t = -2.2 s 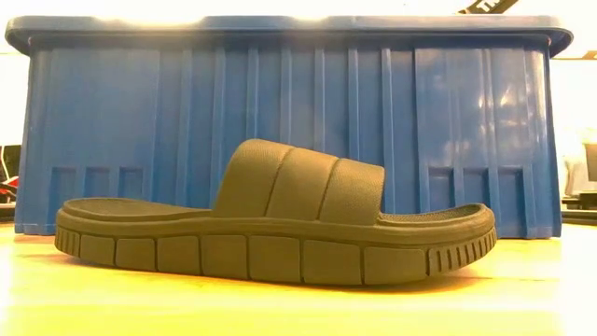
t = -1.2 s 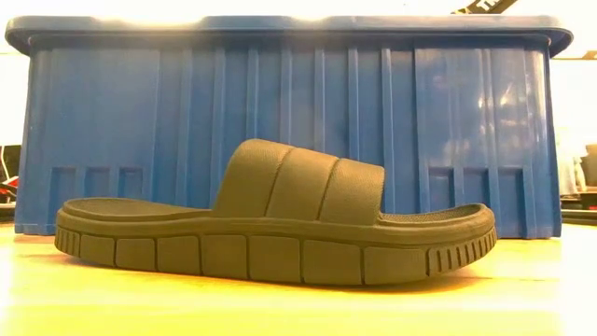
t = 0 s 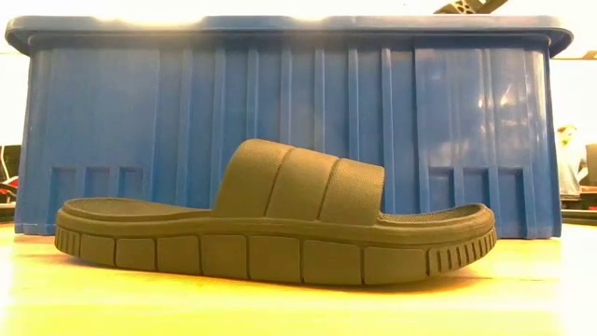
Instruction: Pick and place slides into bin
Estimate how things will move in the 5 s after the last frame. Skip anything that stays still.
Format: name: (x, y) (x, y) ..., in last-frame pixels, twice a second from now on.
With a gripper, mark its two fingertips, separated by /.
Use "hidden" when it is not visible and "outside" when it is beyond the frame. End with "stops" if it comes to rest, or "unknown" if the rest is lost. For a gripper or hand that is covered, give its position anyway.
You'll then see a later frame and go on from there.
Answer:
left gripper: outside outside outside outside outside outside (232, 21)/(312, 0) (235, 55)/(323, 0) (235, 128)/(334, 70) (253, 157)/(355, 101) (271, 156)/(358, 109)

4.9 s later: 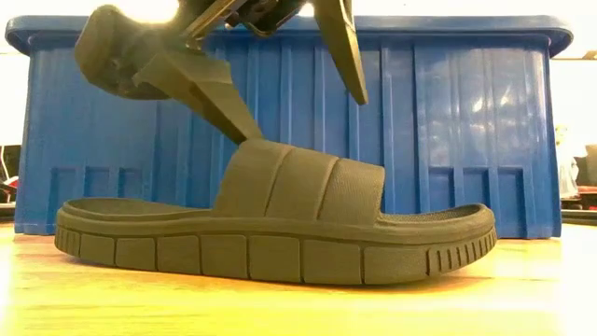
black slide sandal: (278, 224) (315, 223) (333, 126) (330, 27) hidden hidden hidden hidden hidden hidden hidden
left gripper: (264, 157)/(363, 104) (300, 151)/(338, 132) outside outside outside outside outside (315, 73)/(328, 70) (303, 103)/(316, 100) (306, 114)/(319, 111) (322, 104)/(335, 101)

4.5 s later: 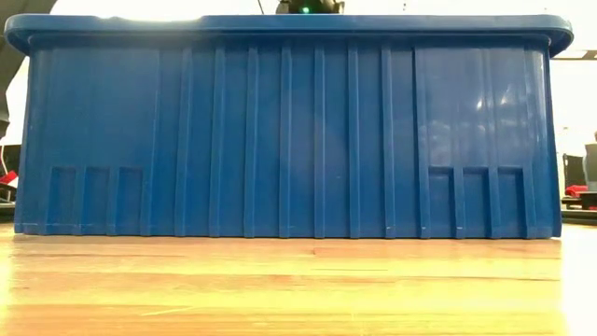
left gripper: (306, 114)/(319, 111) (322, 104)/(335, 101) (333, 92)/(346, 90) (340, 82)/(354, 79) (345, 98)/(358, 95) (340, 121)/(354, 119) (340, 129)/(354, 126) (345, 135)/(358, 133) (354, 149)/(368, 147) (356, 156)/(369, 154) (358, 163)/(371, 161)

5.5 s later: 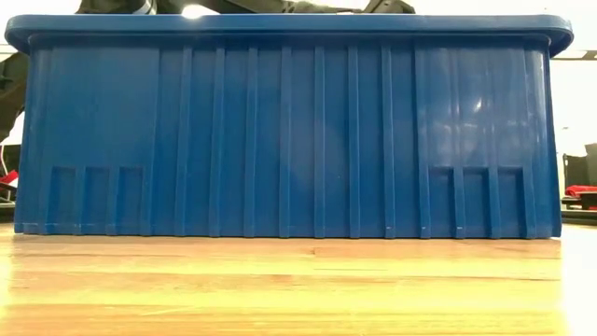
left gripper: (359, 168)/(372, 165) (358, 170)/(371, 167) (357, 173)/(370, 170) (358, 174)/(371, 171) (357, 175)/(370, 172) (353, 179)/(366, 176) (343, 185)/(356, 182) (334, 189)/(347, 187) stops

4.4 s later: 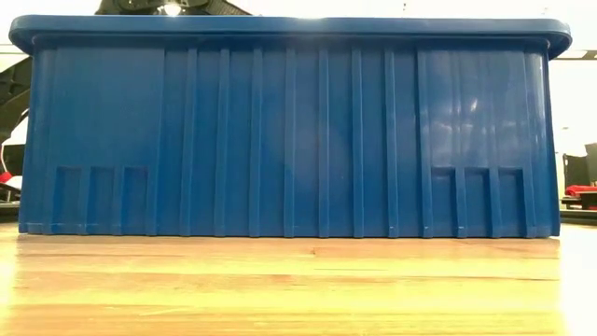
left gripper: (332, 189)/(345, 187) (332, 189)/(346, 186) (331, 188)/(347, 185) (326, 189)/(350, 185) (318, 190)/(353, 186) (308, 191)/(359, 187) (306, 191)/(361, 187) (306, 191)/(361, 187) (306, 189)/(361, 184) (306, 185)/(361, 180) (306, 166)/(362, 161)

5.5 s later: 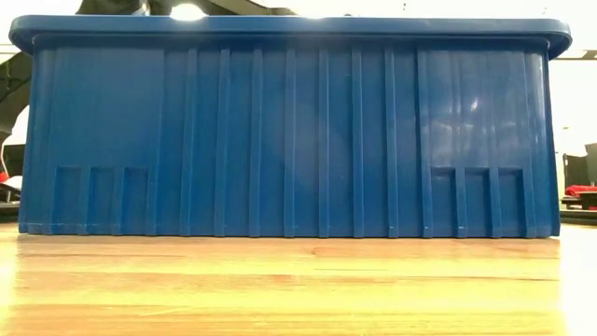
left gripper: (306, 126)/(364, 119) (322, 65)/(375, 56) (322, 27)/(347, 16) outside outside outside outside outside outside outside outside

